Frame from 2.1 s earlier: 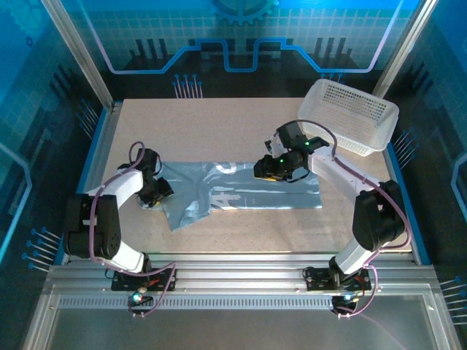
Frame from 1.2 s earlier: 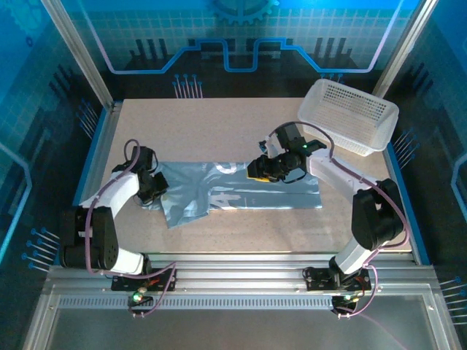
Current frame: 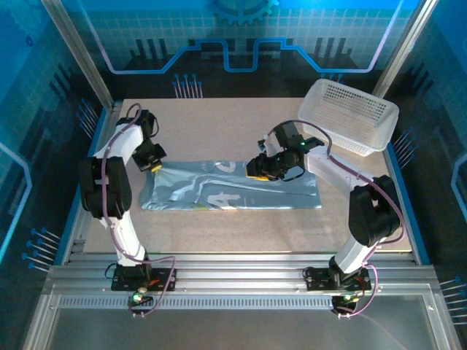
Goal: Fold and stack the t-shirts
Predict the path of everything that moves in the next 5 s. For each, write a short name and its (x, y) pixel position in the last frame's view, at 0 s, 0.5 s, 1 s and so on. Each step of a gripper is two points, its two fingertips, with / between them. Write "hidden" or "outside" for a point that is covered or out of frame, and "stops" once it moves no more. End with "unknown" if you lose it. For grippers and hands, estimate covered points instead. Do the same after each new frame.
blue printed t-shirt: (230, 186) (230, 186) (230, 186) (230, 185) (233, 182) (240, 175) (244, 171) (246, 172) (249, 174) stops
robot's left gripper: (152, 167)/(153, 167) (150, 167)/(158, 163) (159, 172)/(159, 172) (172, 168)/(180, 163) (185, 175)/(190, 171) (211, 129)/(217, 125) (211, 122)/(217, 116) (216, 147)/(219, 142) (230, 136)/(233, 132) (214, 156)/(223, 149) (226, 236)/(236, 232)
robot's right gripper: (247, 173)/(255, 175) (266, 173)/(274, 176) (292, 173)/(300, 176) (295, 175)/(302, 178) (296, 178)/(303, 181) (274, 207)/(281, 211) (258, 177)/(266, 181) (247, 150)/(254, 153) (263, 161)/(269, 165) (271, 164)/(281, 169) (277, 227)/(290, 232)

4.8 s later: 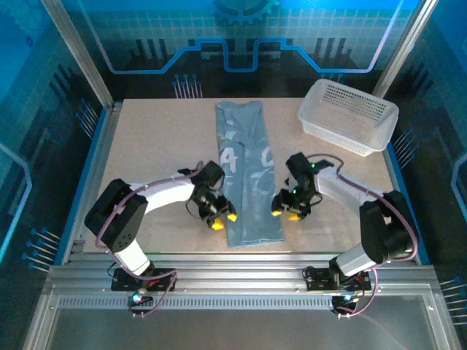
blue printed t-shirt: (248, 175) (248, 175) (248, 175) (248, 175) (247, 172) (245, 159) (244, 148) (244, 145) (244, 146) (243, 148) (242, 149)
robot's left gripper: (222, 222)/(233, 217) (230, 240)/(239, 237) (221, 242)/(231, 239) (222, 247)/(228, 244) (230, 235)/(230, 235) (226, 191)/(226, 191) (225, 142)/(225, 142) (214, 163)/(221, 155) (219, 183)/(226, 176) (225, 185)/(225, 185) (218, 191)/(225, 184)
robot's right gripper: (276, 211)/(289, 216) (275, 230)/(287, 235) (276, 233)/(284, 236) (273, 236)/(280, 239) (272, 233)/(273, 233) (264, 190)/(265, 190) (261, 144)/(261, 144) (267, 151)/(278, 157) (267, 174)/(278, 181) (266, 175)/(275, 181) (266, 181)/(275, 187)

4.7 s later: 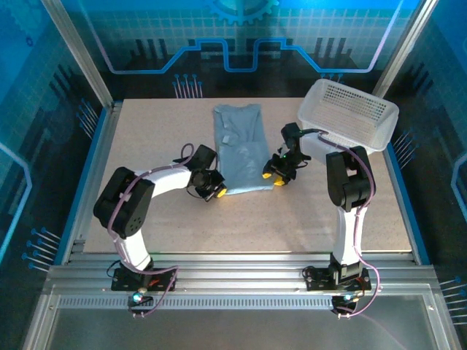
blue printed t-shirt: (242, 149) (242, 149) (242, 152) (244, 163) (245, 174) (246, 174) (246, 167) (246, 163) stops
robot's left gripper: (222, 189)/(222, 188) (218, 193)/(225, 186) (223, 187)/(223, 187) (220, 226)/(220, 226) (221, 200)/(221, 200) (217, 161)/(217, 161) (221, 137)/(222, 136) (212, 147)/(219, 140) (223, 167)/(227, 163) (210, 165)/(218, 158) (241, 189)/(247, 175)
robot's right gripper: (266, 176)/(275, 182) (264, 186)/(274, 192) (267, 187)/(268, 187) (270, 228)/(270, 228) (271, 204)/(272, 204) (269, 164)/(269, 165) (263, 140)/(266, 142) (269, 136)/(277, 142) (254, 159)/(258, 161) (254, 154)/(260, 158) (271, 144)/(277, 149)

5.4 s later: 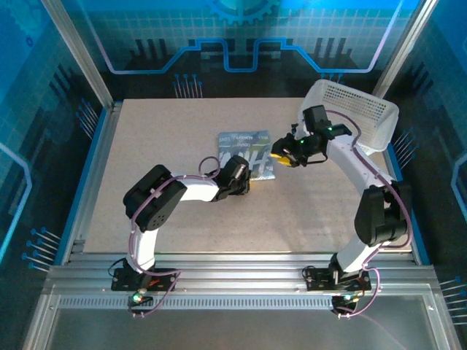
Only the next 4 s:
blue printed t-shirt: (246, 156) (201, 141) (157, 127) (152, 124) stops
robot's left gripper: (247, 176)/(248, 171) (201, 159)/(201, 159) (155, 142)/(155, 142) (151, 147)/(155, 132) (138, 135)/(149, 113) (125, 179)/(151, 168) (138, 175)/(164, 171) (139, 170)/(164, 166) (141, 164)/(166, 160)
robot's right gripper: (273, 152)/(280, 158) (276, 156)/(282, 162) (276, 155)/(282, 161) (271, 147)/(279, 154) (278, 121)/(293, 133) (320, 152)/(347, 161) (320, 164)/(346, 169) (313, 162)/(338, 165) (309, 161)/(334, 163)

